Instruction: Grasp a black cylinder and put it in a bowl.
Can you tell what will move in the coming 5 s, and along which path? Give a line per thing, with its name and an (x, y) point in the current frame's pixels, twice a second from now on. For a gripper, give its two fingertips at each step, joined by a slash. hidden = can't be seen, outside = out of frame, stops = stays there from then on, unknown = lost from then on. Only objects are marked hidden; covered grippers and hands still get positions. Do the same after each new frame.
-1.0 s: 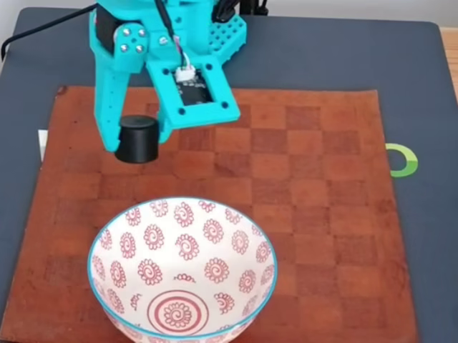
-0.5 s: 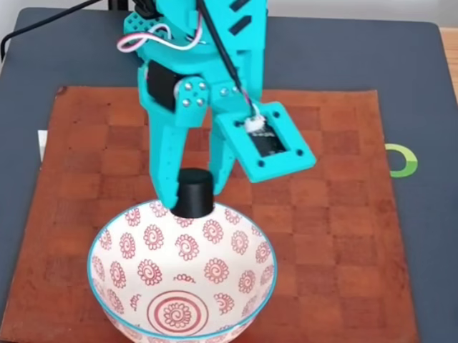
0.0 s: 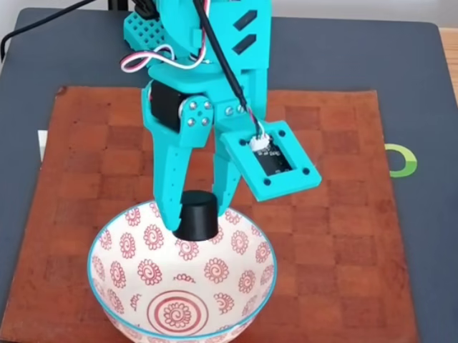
black cylinder: (195, 216) (175, 308) (182, 305) (189, 303) (184, 305) (187, 303) (181, 306) (180, 306) (181, 306) (182, 305) (185, 304)
turquoise gripper: (172, 229)/(218, 214) (155, 239)/(212, 223) (160, 223)/(185, 219) (132, 171)/(144, 172) (148, 117)/(161, 119) (192, 109)/(204, 111) (211, 122)/(223, 124) (210, 124)/(222, 126) (209, 133)/(221, 134) stops

